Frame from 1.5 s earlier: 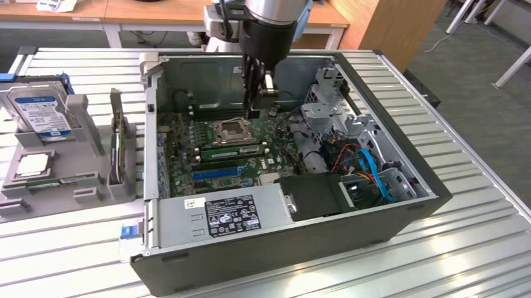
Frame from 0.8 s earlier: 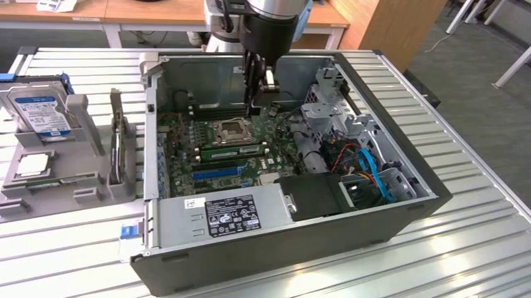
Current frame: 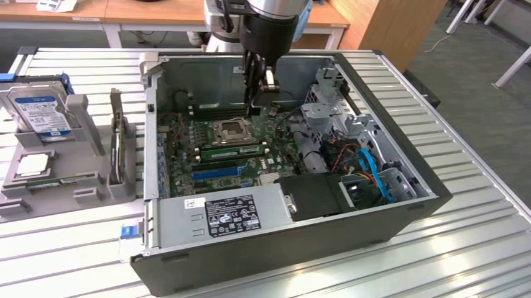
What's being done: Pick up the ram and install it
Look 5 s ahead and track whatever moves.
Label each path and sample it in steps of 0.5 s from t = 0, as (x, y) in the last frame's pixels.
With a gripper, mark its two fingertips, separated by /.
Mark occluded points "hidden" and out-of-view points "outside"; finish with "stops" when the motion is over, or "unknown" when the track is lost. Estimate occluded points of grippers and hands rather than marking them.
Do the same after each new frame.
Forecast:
black robot gripper: (251, 114)/(256, 113) (251, 113)/(255, 112) (251, 112)/(254, 111) (251, 111)/(254, 111) (251, 110)/(253, 110) (254, 110)/(256, 110) (257, 110)/(259, 110) (260, 109)/(263, 109) (264, 109)/(266, 109) (267, 109)/(270, 109) (270, 109)/(272, 109)

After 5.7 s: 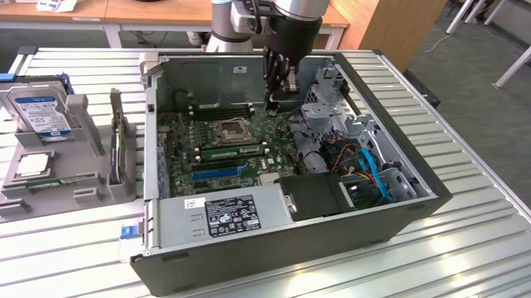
black robot gripper: (270, 109)/(273, 109) (270, 111)/(273, 111) (270, 112)/(272, 112) (269, 114)/(272, 114) (269, 115)/(271, 115) (268, 117)/(271, 117) (268, 119)/(270, 119) (268, 121)/(270, 121) (267, 123)/(270, 123) stops

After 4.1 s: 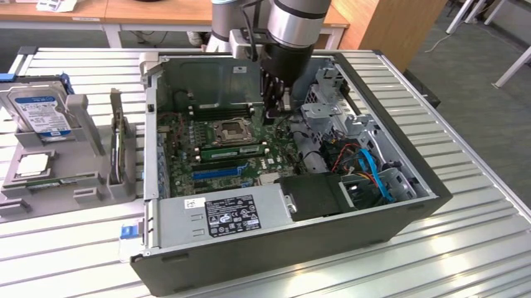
black robot gripper: (267, 123)/(270, 123) (267, 125)/(269, 125) (266, 127)/(269, 127) (266, 129)/(268, 129) (265, 130)/(268, 130) (265, 132)/(268, 132) (265, 133)/(267, 133) (264, 134)/(267, 134) stops

